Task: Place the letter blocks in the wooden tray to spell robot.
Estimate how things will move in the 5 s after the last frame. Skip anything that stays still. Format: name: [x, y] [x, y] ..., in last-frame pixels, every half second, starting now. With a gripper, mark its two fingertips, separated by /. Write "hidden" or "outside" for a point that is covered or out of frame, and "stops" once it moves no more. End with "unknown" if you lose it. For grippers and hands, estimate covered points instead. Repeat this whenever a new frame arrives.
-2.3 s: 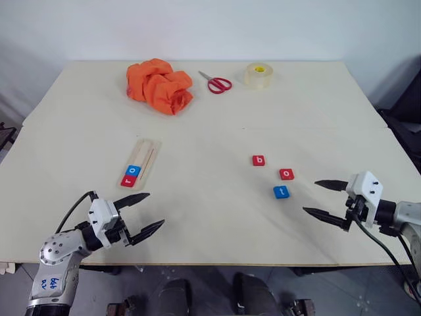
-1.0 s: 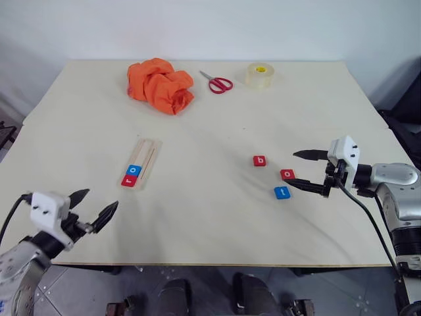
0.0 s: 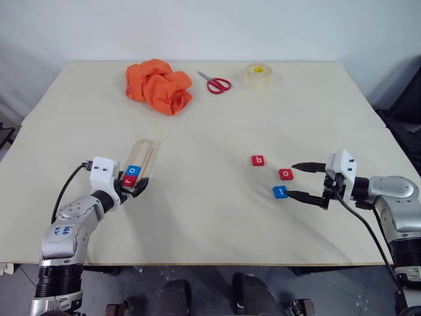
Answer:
wooden tray: [140, 165] [147, 168] [182, 185] [209, 200] [218, 207] stops
red letter r block: [128, 181] [133, 183] [160, 193] [182, 201] [192, 203] stops
blue letter o block: [133, 171] [140, 172] [175, 186] [200, 199] [209, 204] stops
left gripper: [122, 172]/[149, 178] [128, 174]/[151, 181] [164, 182]/[175, 201] [193, 189]/[195, 216] [206, 192]/[205, 221] [186, 189]/[186, 221] [173, 184]/[174, 216] [172, 181]/[172, 214] [175, 187]/[174, 219] [177, 192]/[176, 226] [177, 192]/[176, 227]
right gripper: [291, 167]/[282, 192] [293, 165]/[283, 191] [299, 172]/[290, 198] [306, 178]/[297, 206] [312, 181]/[303, 211] [316, 179]/[298, 199] [314, 184]/[290, 198] [310, 179]/[285, 193] [277, 156]/[254, 167] [262, 151]/[245, 161] [262, 151]/[250, 160]

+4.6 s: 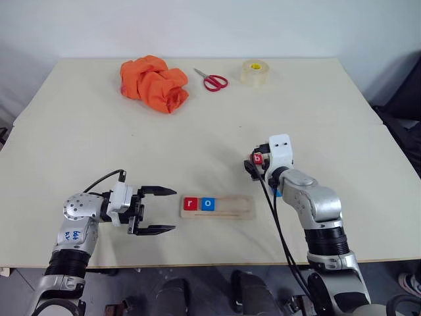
red letter b block: [257, 159] [259, 157] [282, 180] [289, 201] [288, 207] [288, 207] [288, 208] [281, 206] [242, 198] [224, 201] [220, 203]
left gripper: [177, 193]/[176, 227] [177, 192]/[176, 227] [173, 186]/[173, 218] [172, 184]/[173, 215] [172, 184]/[173, 215] [176, 190]/[176, 223] [175, 202]/[174, 238] [175, 201]/[174, 236] [170, 193]/[170, 226] [169, 197]/[170, 231] [169, 198]/[169, 232]
right gripper: [261, 151]/[245, 161] [262, 151]/[252, 160] [287, 177]/[275, 184] [294, 197]/[282, 203] [303, 196]/[280, 204] [291, 197]/[289, 228] [284, 201]/[286, 223] [279, 199]/[280, 215] [241, 190]/[240, 205] [224, 193]/[222, 208] [220, 191]/[218, 216]

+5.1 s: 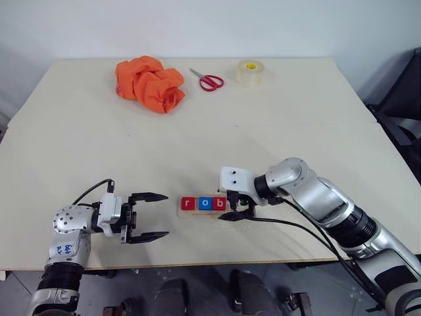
red letter o block: hidden [281, 171] [281, 171] [281, 171] hidden [285, 172] [285, 172] [285, 172] [285, 172] [288, 172] [297, 196]
left gripper: [168, 197]/[169, 232] [170, 194]/[171, 228] [170, 194]/[170, 228] [168, 195]/[170, 229] [172, 191]/[173, 224] [174, 188]/[175, 221] [174, 186]/[176, 218] [174, 184]/[176, 217] [175, 188]/[176, 221] [174, 188]/[175, 221] [175, 184]/[176, 217]
right gripper: [219, 190]/[218, 218] [234, 190]/[233, 213] [230, 202]/[230, 205] [222, 200]/[220, 203] [244, 185]/[241, 203] [304, 186]/[287, 205] [329, 190]/[307, 207] [314, 172]/[289, 184] [291, 165]/[270, 173] [290, 167]/[280, 172] [300, 191]/[287, 194]

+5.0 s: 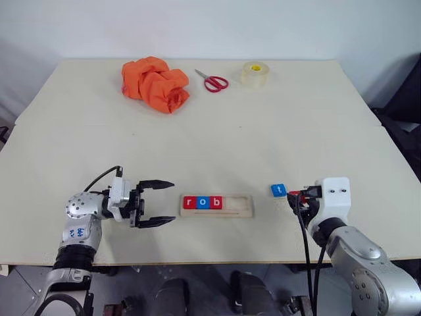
red letter o block: [297, 196] [287, 205] [287, 205] [288, 204] [279, 196] [244, 197] [232, 201] stops
left gripper: [175, 184]/[176, 217] [178, 186]/[178, 219] [178, 188]/[179, 220] [178, 193]/[179, 226] [178, 192]/[179, 226] [178, 193]/[180, 226] [177, 192]/[180, 225] [176, 192]/[180, 225] [178, 190]/[181, 223] stops
right gripper: [300, 191]/[287, 194] [298, 194]/[276, 199] [298, 190]/[281, 211] [285, 195]/[277, 212] [277, 188]/[271, 201] [240, 189]/[237, 203] [228, 193]/[226, 208] [225, 192]/[224, 213] [226, 186]/[224, 215] [272, 184]/[264, 212] [302, 188]/[284, 209]

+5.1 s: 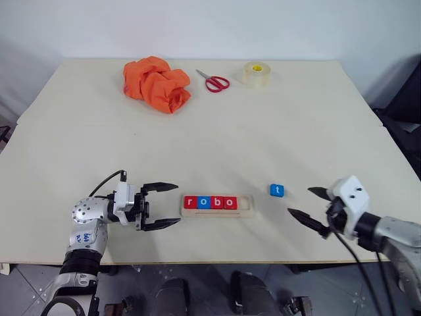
blue letter t block: [277, 190] [277, 190] [276, 190] [261, 158] [261, 158] [261, 158] [261, 158] [266, 171] [274, 187] [278, 197] [278, 198]
left gripper: [179, 186]/[181, 219] [177, 189]/[179, 223] [175, 190]/[177, 223] [176, 188]/[178, 222] [175, 190]/[178, 223] [173, 192]/[178, 225] [171, 194]/[178, 227] [174, 192]/[180, 226] [178, 190]/[183, 223] [180, 190]/[184, 223] [181, 192]/[186, 225]
right gripper: [308, 189]/[287, 209] [288, 190]/[266, 196] [282, 185]/[266, 190] [280, 192]/[276, 196] [276, 181]/[267, 187] [272, 168]/[256, 175] [267, 154]/[245, 164] [273, 166]/[253, 173] [283, 182]/[262, 187] [289, 191]/[269, 199] [287, 188]/[274, 210]

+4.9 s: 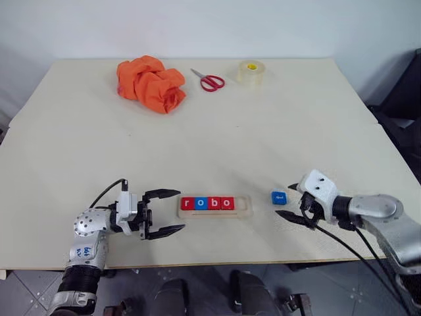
blue letter t block: [278, 197] [276, 198] [274, 198] [278, 199] [278, 201] [276, 200] [273, 200] [268, 199] [252, 194] [247, 198] [243, 200]
left gripper: [181, 192]/[185, 225] [182, 191]/[187, 224] [184, 190]/[189, 223] [184, 190]/[187, 223] [185, 190]/[189, 223] [181, 193]/[186, 226] [175, 197]/[182, 230] [173, 197]/[180, 230] [175, 187]/[180, 220] [175, 189]/[181, 221] [175, 191]/[181, 224]
right gripper: [288, 187]/[275, 211] [284, 190]/[272, 207] [280, 194]/[268, 202] [283, 193]/[269, 200] [291, 191]/[269, 210] [287, 190]/[275, 210] [279, 191]/[275, 208] [270, 191]/[271, 206] [255, 188]/[253, 202] [249, 190]/[249, 208] [244, 191]/[244, 212]

